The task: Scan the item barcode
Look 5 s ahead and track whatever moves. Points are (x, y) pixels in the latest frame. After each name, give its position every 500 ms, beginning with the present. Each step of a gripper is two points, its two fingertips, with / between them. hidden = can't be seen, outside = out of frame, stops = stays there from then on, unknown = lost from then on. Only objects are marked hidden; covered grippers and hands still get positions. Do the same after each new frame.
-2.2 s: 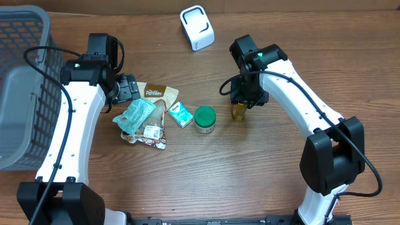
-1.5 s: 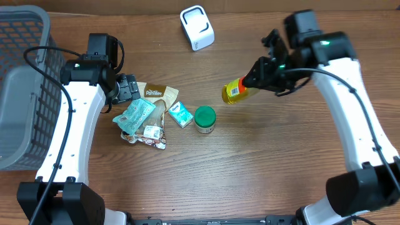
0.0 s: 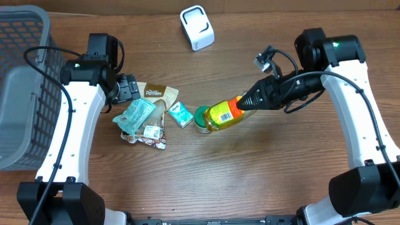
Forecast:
yellow liquid bottle: (230, 112) (230, 117) (227, 139) (219, 145) (225, 97) (217, 34) (204, 7) (199, 6) (200, 10) (201, 11) (216, 5)
robot's right gripper: (241, 106)/(244, 106) (243, 113)/(246, 112) (241, 136)/(244, 133) (232, 141)/(236, 137) (236, 100)/(243, 98) (227, 17)/(237, 15) (193, 16)/(198, 10) (197, 11)/(202, 5) (196, 21)/(201, 15) (198, 21)/(202, 15) (212, 9)/(219, 4)

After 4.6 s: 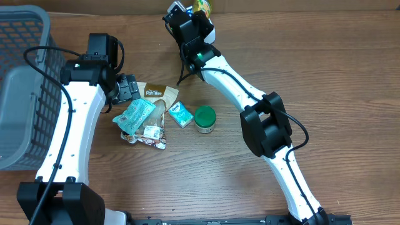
yellow liquid bottle: (201, 11) (216, 5) hidden (316, 94) stops
white jar with green lid: (204, 119) (204, 119) (204, 119) (204, 119) (204, 119) (204, 119) (204, 119) (204, 119) (204, 119) (204, 119) (217, 116)
robot's right gripper: (198, 21)/(203, 15) (223, 7)/(232, 2) (302, 37)/(311, 38) (320, 79)/(328, 82) (313, 89)/(331, 96) (314, 69)/(340, 80) (249, 78)/(277, 81) (196, 115)/(225, 107) (194, 124)/(221, 115) (195, 120)/(215, 114) (207, 115)/(223, 111)

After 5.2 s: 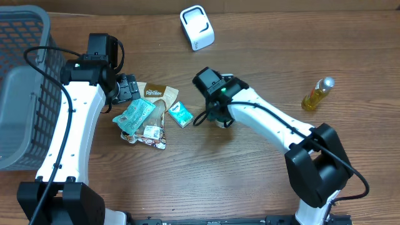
robot's right gripper: (217, 112)/(235, 111) (217, 109)/(245, 113) (216, 108)/(244, 112) (217, 114)/(245, 117) (216, 112)/(242, 115) (216, 113)/(244, 113) (217, 113)/(242, 112) (217, 118)/(241, 115) (217, 117)/(239, 113) (217, 118)/(240, 115) (220, 117)/(239, 119)

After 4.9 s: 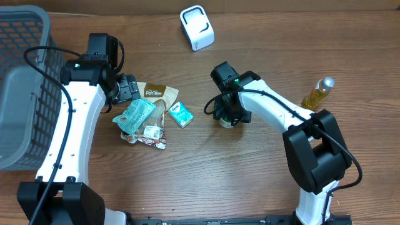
white jar with green lid: (228, 115) (229, 117) (229, 117) (229, 118) (230, 119) (231, 119) (217, 123) (206, 133) (201, 92) (195, 51) (189, 10)
robot's right gripper: (220, 117)/(239, 118) (221, 121)/(240, 119) (217, 122)/(243, 121) (218, 121)/(241, 121) (218, 120)/(240, 120) (222, 121)/(239, 121) (207, 122)/(226, 125) (195, 132)/(213, 140) (191, 90)/(207, 88) (188, 23)/(206, 21) (185, 15)/(201, 13)

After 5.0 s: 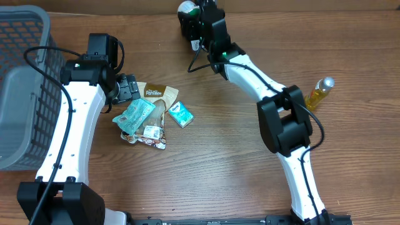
white jar with green lid: (189, 10) (192, 8) (196, 6) (199, 3) (268, 71) (270, 108) (270, 110) (271, 112) stops
robot's right gripper: (185, 15)/(201, 13) (190, 10)/(206, 9) (191, 14)/(207, 13) (197, 6)/(214, 5) (257, 72)/(276, 73) (261, 109)/(279, 110) (261, 110)/(280, 111) (262, 116)/(281, 117) (258, 103)/(284, 105) (236, 84)/(256, 86) (235, 107)/(237, 107)

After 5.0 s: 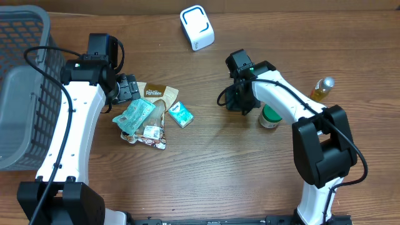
white jar with green lid: (272, 114) (298, 116) (309, 118) stops
small teal tissue pack: (181, 114) (181, 114) (181, 114) (181, 114) (181, 115) (182, 113) (182, 110) (183, 106) (184, 105) (182, 105) (180, 105)
robot's right gripper: (235, 107)/(237, 107) (282, 117)/(284, 117) (290, 116)/(293, 116) (222, 106)/(227, 106) (172, 116)/(173, 116) (169, 112)/(169, 112) (175, 123)/(175, 123) (192, 119)/(192, 119) (204, 102)/(207, 102) (192, 94)/(196, 95) (185, 101)/(192, 102)

